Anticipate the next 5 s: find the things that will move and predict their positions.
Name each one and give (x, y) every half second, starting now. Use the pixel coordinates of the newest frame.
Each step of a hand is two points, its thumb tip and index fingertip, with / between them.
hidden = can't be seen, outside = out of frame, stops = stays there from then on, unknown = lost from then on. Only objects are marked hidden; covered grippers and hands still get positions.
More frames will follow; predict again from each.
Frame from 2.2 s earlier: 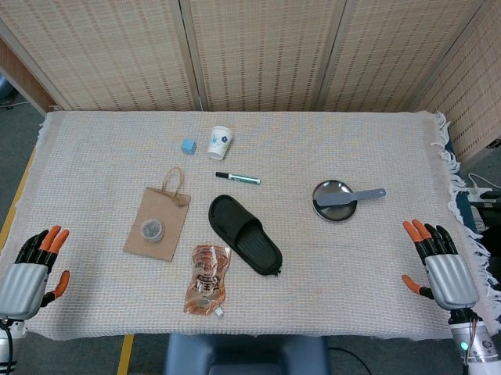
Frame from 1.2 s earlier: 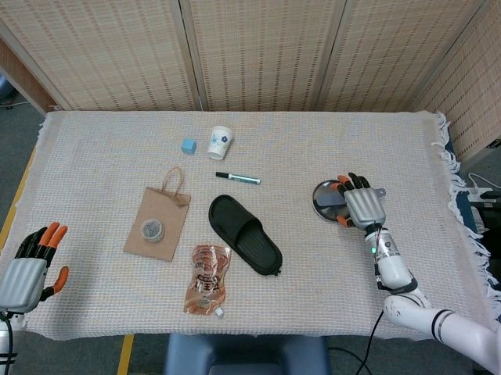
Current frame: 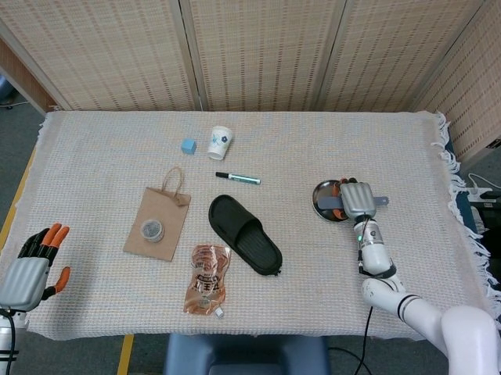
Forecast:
grey flat brush: (352, 202) (349, 200) (348, 196) (345, 185) (318, 185) (294, 190) (283, 195) (273, 197) (265, 199) (271, 201) (263, 201)
left robot hand: (67, 268)/(68, 227) (68, 269)/(69, 228) (77, 267)/(80, 227) (125, 258)/(141, 223) (183, 266)/(206, 236) (209, 268)/(232, 241) (215, 266)/(239, 240) stops
right robot hand: (335, 210)/(334, 191) (332, 208)/(331, 192) (330, 205)/(329, 188) (327, 195)/(326, 178) (302, 195)/(300, 178) (280, 200)/(276, 183) (269, 205)/(264, 188) (260, 208)/(253, 191) (249, 210)/(242, 193) (253, 211)/(243, 201) (246, 213)/(235, 202)

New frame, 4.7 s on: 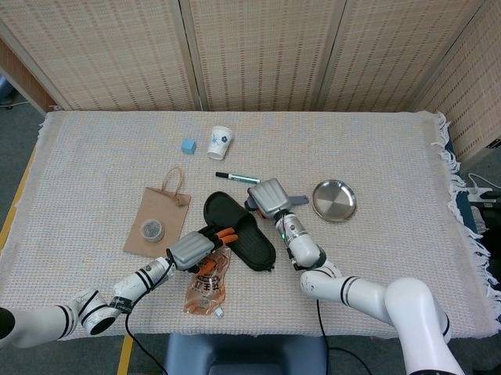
grey flat brush: (277, 202) (254, 200) (258, 202) (258, 201) (259, 198) (268, 195) (290, 177) (329, 177) (348, 196) (352, 202) (353, 201)
left robot hand: (214, 262)/(237, 237) (216, 265)/(239, 239) (216, 264)/(239, 238) (216, 263)/(238, 237) (213, 260)/(236, 235) (208, 258)/(230, 232) (195, 254)/(217, 226) (177, 256)/(198, 226) (165, 259)/(186, 229) (163, 259)/(183, 230) (162, 257)/(181, 227)
right robot hand: (259, 212)/(247, 205) (237, 214)/(228, 200) (240, 215)/(231, 201) (240, 215)/(232, 200) (240, 215)/(233, 199) (249, 208)/(241, 191) (271, 189)/(262, 173) (309, 189)/(301, 172) (324, 206)/(318, 194) (327, 211)/(321, 195) (329, 211)/(321, 187)

